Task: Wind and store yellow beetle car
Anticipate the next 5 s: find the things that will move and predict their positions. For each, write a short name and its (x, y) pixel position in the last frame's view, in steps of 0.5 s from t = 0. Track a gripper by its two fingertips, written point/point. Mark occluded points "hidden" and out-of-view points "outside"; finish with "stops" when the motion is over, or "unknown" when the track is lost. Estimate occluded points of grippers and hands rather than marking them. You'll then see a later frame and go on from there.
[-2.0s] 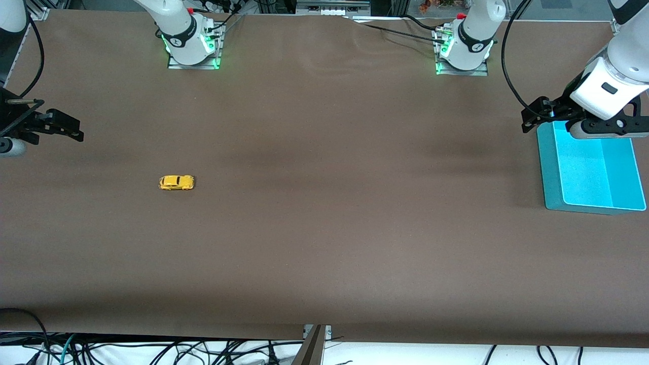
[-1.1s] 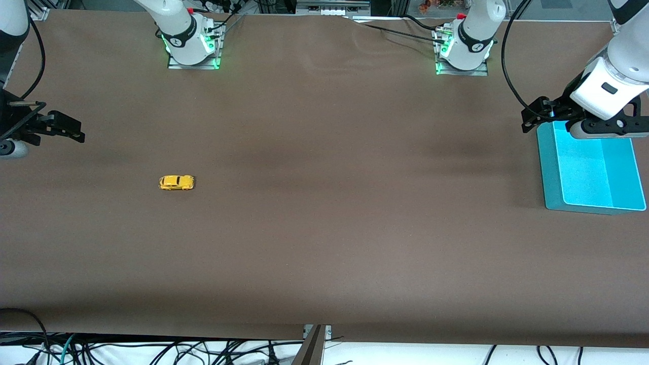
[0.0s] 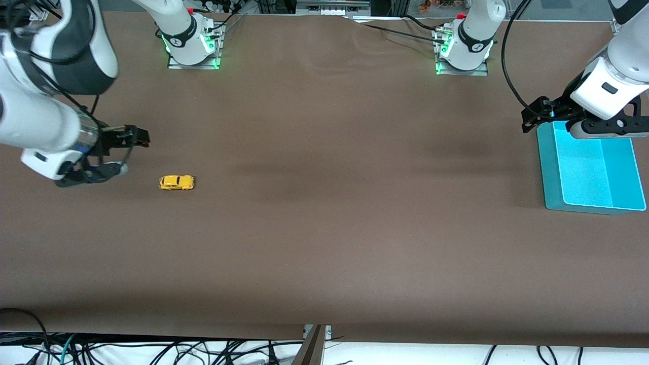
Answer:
yellow toy beetle car: (176, 182) (176, 182) (176, 182) (176, 182) (176, 183) (169, 184) (153, 186) (136, 187) (128, 188) (167, 188) (275, 189)
robot's right gripper: (109, 151)/(145, 143) (141, 177)/(166, 156) (156, 197)/(166, 170) (163, 201)/(168, 175) (168, 197)/(171, 173) (170, 191)/(170, 181) (167, 191)/(168, 180) (131, 193)/(133, 182) (120, 192)/(123, 182) (120, 201)/(124, 178) (114, 210)/(119, 184)

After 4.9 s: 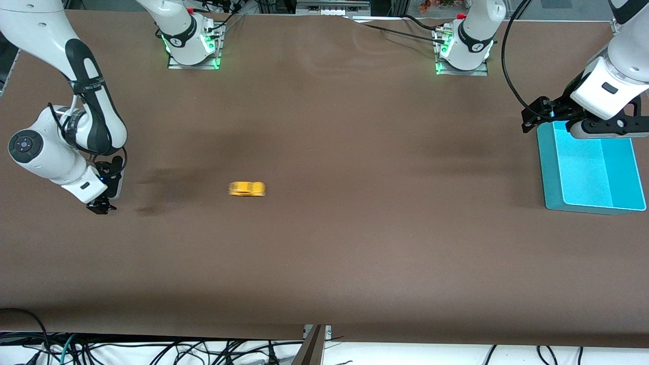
yellow toy beetle car: (247, 189) (395, 191) (498, 192) (519, 192) (525, 192) (525, 192) (525, 192) (525, 192) (525, 192) (523, 191) (532, 184)
robot's left gripper: (526, 129)/(565, 127) (526, 129)/(565, 127) (526, 129)/(565, 127) (521, 128)/(560, 127) (511, 126)/(548, 130) (532, 138)/(563, 151) (533, 149)/(554, 172) (531, 175)/(543, 200) (527, 178)/(535, 204) (525, 178)/(531, 196) (521, 184)/(524, 196)
robot's right gripper: (113, 208)/(118, 182) (110, 214)/(119, 187) (103, 211)/(123, 185) (102, 189)/(132, 171) (85, 160)/(121, 149) (62, 151)/(102, 141) (21, 141)/(67, 133) (18, 129)/(62, 126) (21, 122)/(63, 122) (27, 122)/(69, 121) (31, 123)/(72, 123)

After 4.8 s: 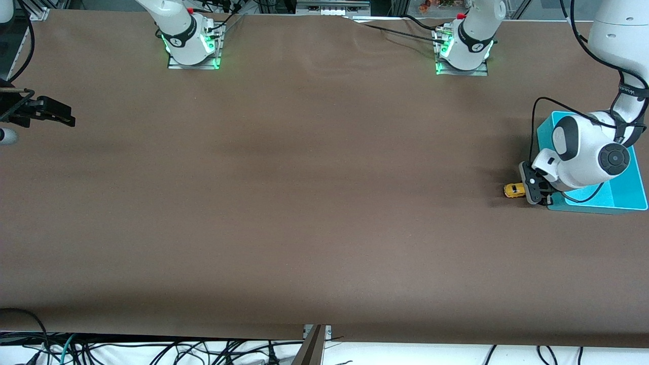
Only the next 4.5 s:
yellow toy beetle car: (521, 190) (543, 177) (560, 165) (570, 153) (578, 142) (573, 144) (573, 145) (573, 145) (573, 145) hidden
robot's left gripper: (524, 183)/(527, 195) (531, 176)/(533, 189) (593, 152)/(593, 167) (608, 140)/(607, 153) (585, 137)/(585, 148) (588, 133)/(587, 155) (624, 128)/(623, 156) (611, 141)/(614, 174) (557, 143)/(571, 176) (522, 143)/(558, 163)

